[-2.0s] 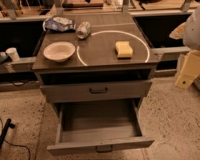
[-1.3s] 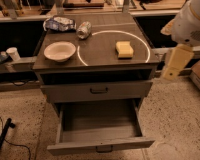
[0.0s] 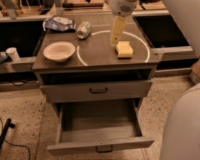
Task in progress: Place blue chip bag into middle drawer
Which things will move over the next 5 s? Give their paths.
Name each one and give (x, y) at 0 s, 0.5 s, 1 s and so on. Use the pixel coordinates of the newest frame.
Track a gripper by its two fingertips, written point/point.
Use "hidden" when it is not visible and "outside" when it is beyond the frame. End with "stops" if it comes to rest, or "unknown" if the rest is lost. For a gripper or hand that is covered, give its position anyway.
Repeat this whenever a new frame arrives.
robot gripper with yellow fingers: (114, 45)/(112, 10) (95, 42)/(95, 9) (81, 39)/(81, 7) (73, 34)/(73, 6) (64, 30)/(64, 5) (59, 29)/(59, 8) (54, 29)/(52, 11) (52, 31)/(49, 13) (52, 33)/(48, 14) (51, 35)/(49, 16) (50, 38)/(50, 17)

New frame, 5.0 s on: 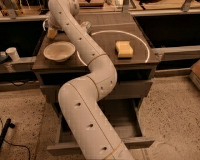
blue chip bag: (59, 24) (59, 24) (59, 24) (58, 24) (56, 22) (55, 17) (57, 12) (59, 11) (58, 12) (61, 15) (64, 18)
robot gripper with yellow fingers: (50, 38)/(50, 17) (52, 35)/(52, 19) (53, 32)/(53, 21) (55, 30)/(54, 24) (53, 20)/(52, 16) (53, 9)/(52, 6) (57, 2)/(56, 0) (59, 0)/(58, 0) (59, 0)/(58, 0) (58, 4)/(56, 1) (59, 7)/(57, 3)

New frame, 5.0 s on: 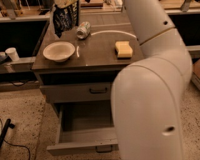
blue chip bag: (64, 18) (71, 9) (75, 7) (79, 15) (84, 34) (90, 53) (96, 69) (98, 83) (98, 85) (105, 103) (111, 120)
robot gripper with yellow fingers: (59, 7)/(57, 3) outside outside outside outside (88, 48)/(86, 44) (94, 81)/(93, 76) (97, 98)/(97, 93) (98, 100)/(98, 96) (103, 111)/(102, 108) (107, 122)/(107, 119)

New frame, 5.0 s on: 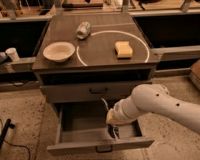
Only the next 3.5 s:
blue chip bag: (111, 120) (104, 121) (103, 122) (101, 122) (100, 120) (100, 120) (101, 124) (106, 125)
robot gripper with yellow fingers: (107, 122)/(107, 119) (104, 123)/(103, 120) (101, 124)/(100, 121) (98, 123)/(98, 121) (97, 121)/(97, 119) (99, 121)/(97, 118) (102, 122)/(96, 117) (111, 128)/(90, 109)

